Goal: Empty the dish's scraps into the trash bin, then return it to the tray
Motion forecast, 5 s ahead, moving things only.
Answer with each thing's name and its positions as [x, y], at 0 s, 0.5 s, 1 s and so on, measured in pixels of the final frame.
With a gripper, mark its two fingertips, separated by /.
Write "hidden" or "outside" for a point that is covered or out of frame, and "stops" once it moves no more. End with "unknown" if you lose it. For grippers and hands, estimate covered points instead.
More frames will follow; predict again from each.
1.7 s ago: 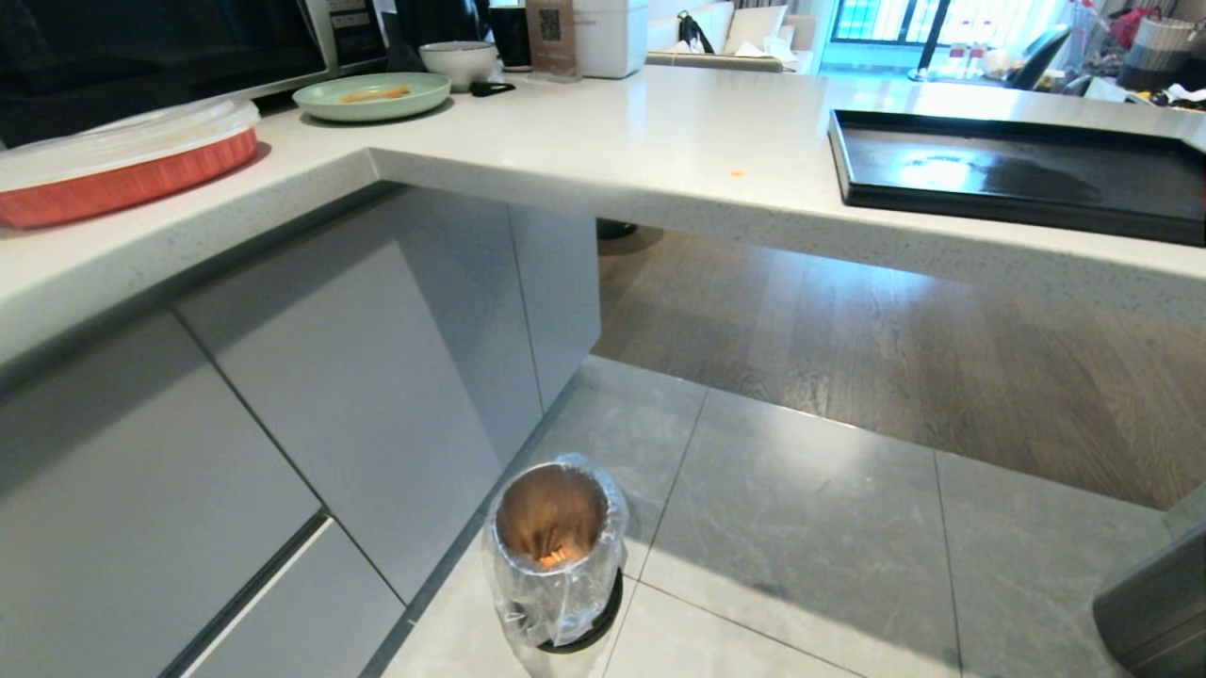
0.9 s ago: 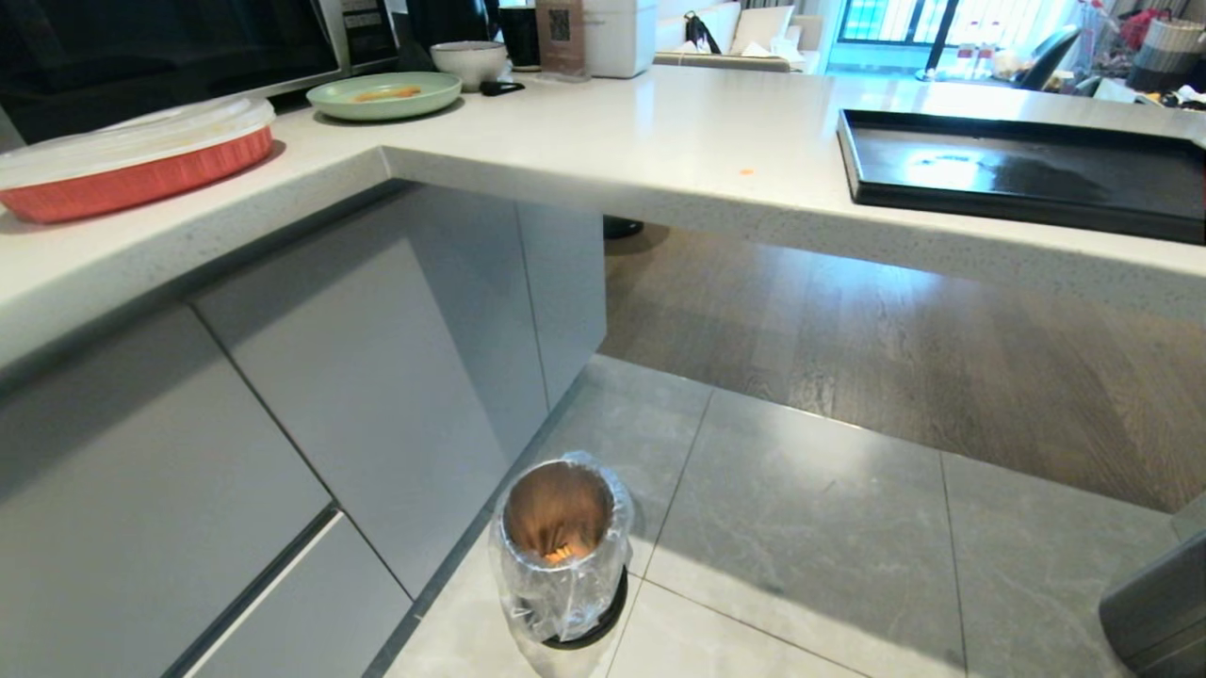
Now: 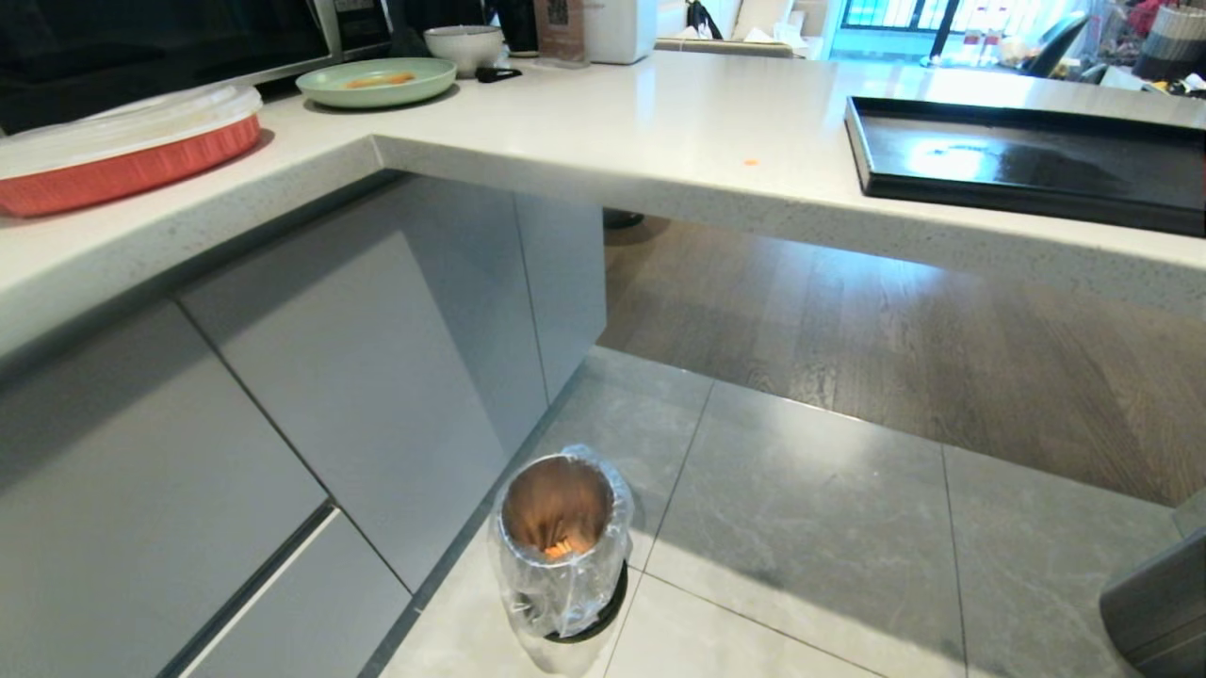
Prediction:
light blue bowl: hidden hidden hidden hidden hidden [179, 674] [238, 631] [311, 577] [384, 524] [474, 481] [537, 439]
orange carrot scraps: hidden hidden hidden hidden hidden [215, 674] [271, 633] [342, 582] [413, 531] [496, 490] [553, 447]
robot's left gripper: outside outside outside outside outside outside [178, 631]/[182, 635] [241, 544]/[246, 548] [329, 470]/[334, 472] [424, 441]/[428, 443] [490, 411]/[494, 413]

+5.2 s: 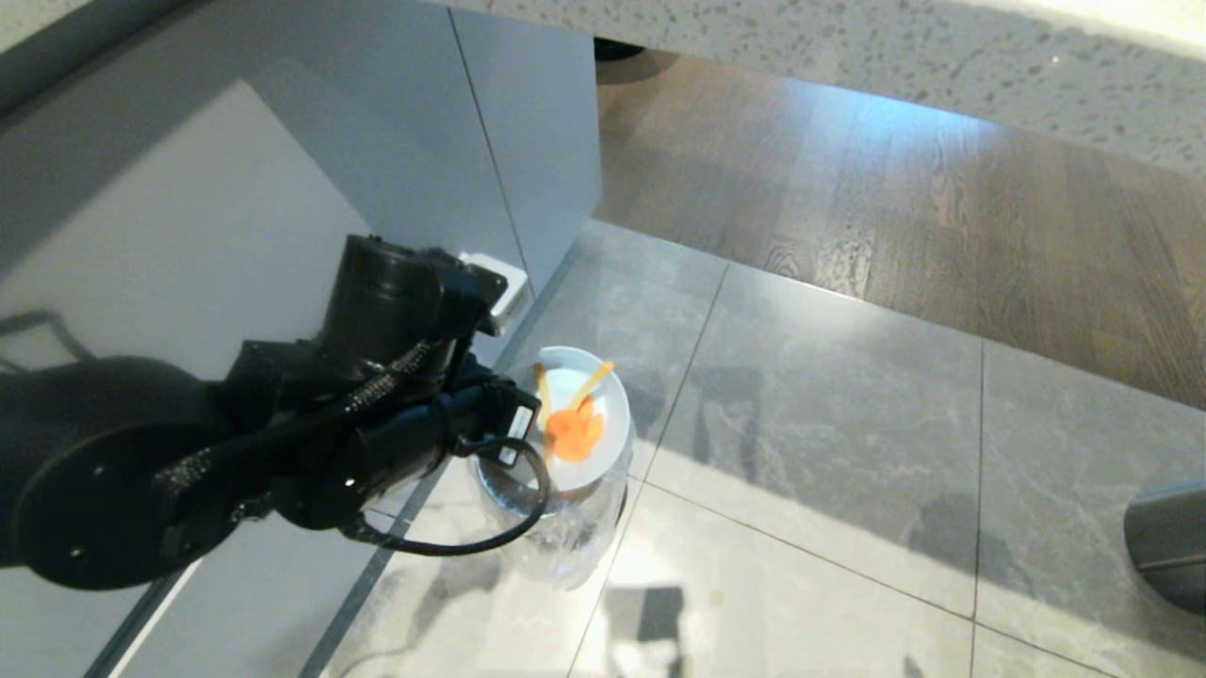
light blue bowl: [560, 418] [561, 393] [561, 367] [555, 354] [543, 328] [531, 315] [525, 315] [524, 327] [513, 323] [499, 307] [518, 286]
orange carrot scraps: [573, 426] [574, 398] [575, 371] [563, 365] [551, 339] [540, 326] [532, 326] [534, 335] [528, 327] [516, 309] [545, 299]
robot's left gripper: [510, 388]/[514, 390] [507, 329]/[510, 331] [524, 328]/[527, 330] [515, 323]/[518, 325] [500, 297]/[504, 299] [484, 291]/[487, 292] [475, 284]/[478, 286] [497, 292]/[500, 294] [500, 289]/[502, 292] [482, 261]/[483, 264] [501, 242]/[503, 245]

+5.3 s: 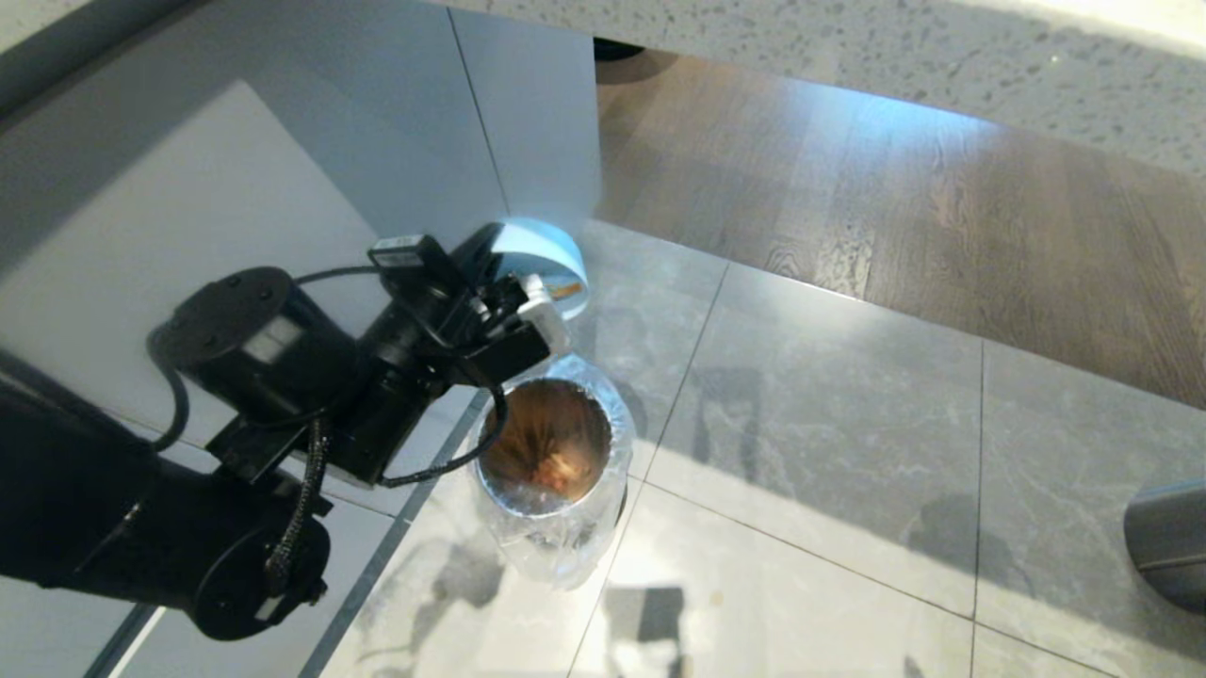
light blue bowl: [528, 275] [528, 243] [511, 226] [500, 217] [496, 232] [471, 329] [448, 440] [377, 519] [315, 606] [262, 660] [219, 670]
orange carrot scraps: [560, 294] [565, 273] [551, 383] [564, 464] stops
robot's left gripper: [507, 232]/[509, 236] [499, 197]/[502, 201] [478, 180]/[481, 184] [467, 170]/[470, 174] [463, 184]/[467, 188] [433, 285]/[436, 288] [414, 402]/[418, 405] [314, 483]/[319, 485] [271, 581]/[275, 583] [197, 656]/[202, 657] outside

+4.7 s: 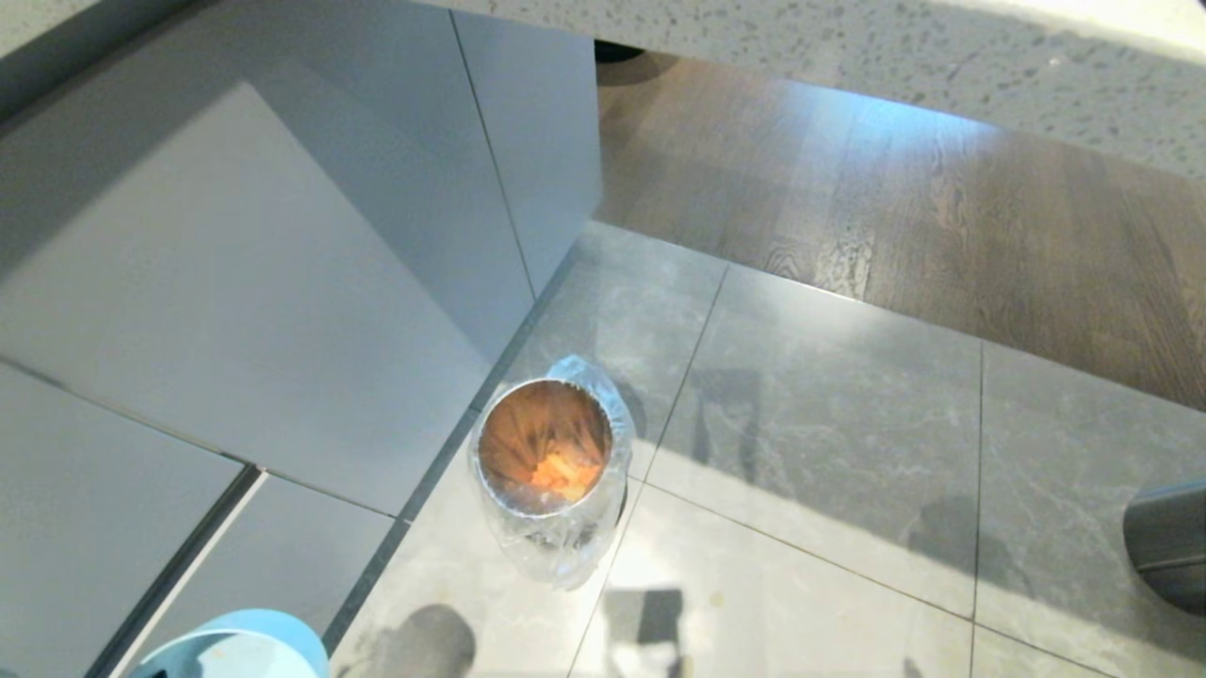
light blue bowl: [226, 669] [214, 672] [196, 674] [173, 674] stops
orange carrot scraps: [565, 469] [565, 469] [565, 469] [565, 469] [565, 470] [565, 472] [565, 482] [565, 506] [565, 529] [565, 545] [565, 552]

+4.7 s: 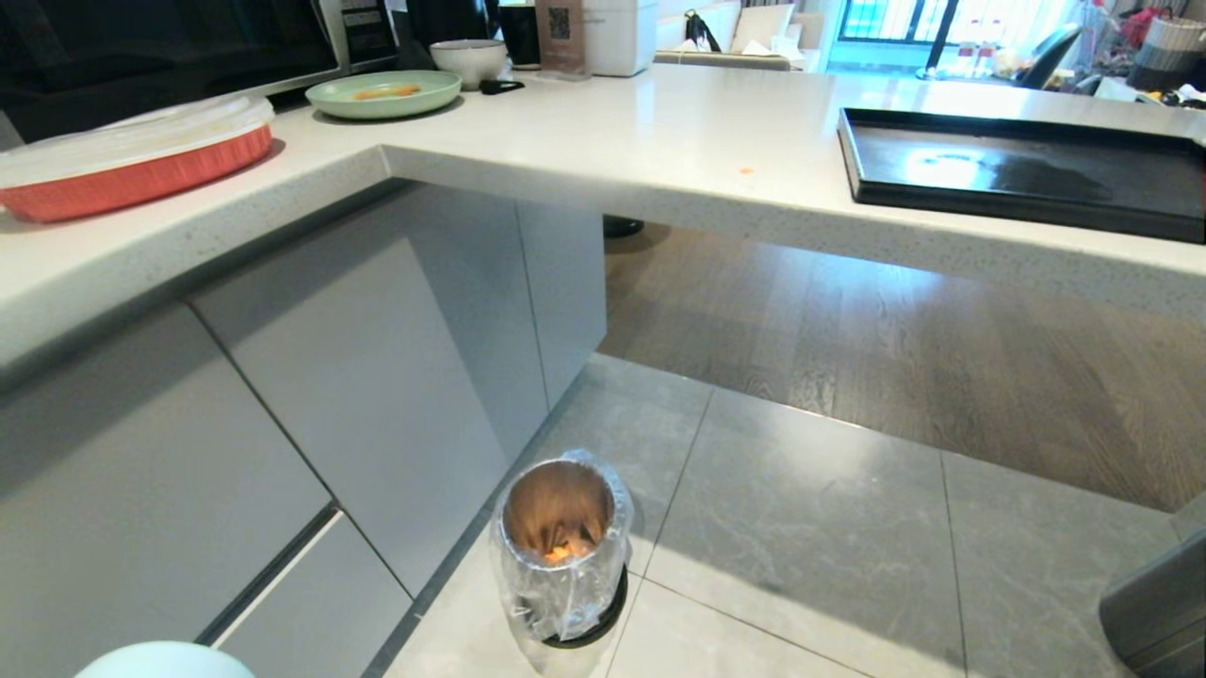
orange carrot scraps: [565, 552] [565, 552] [565, 552] [565, 552] [565, 552] [554, 553] [539, 554] hidden hidden hidden hidden

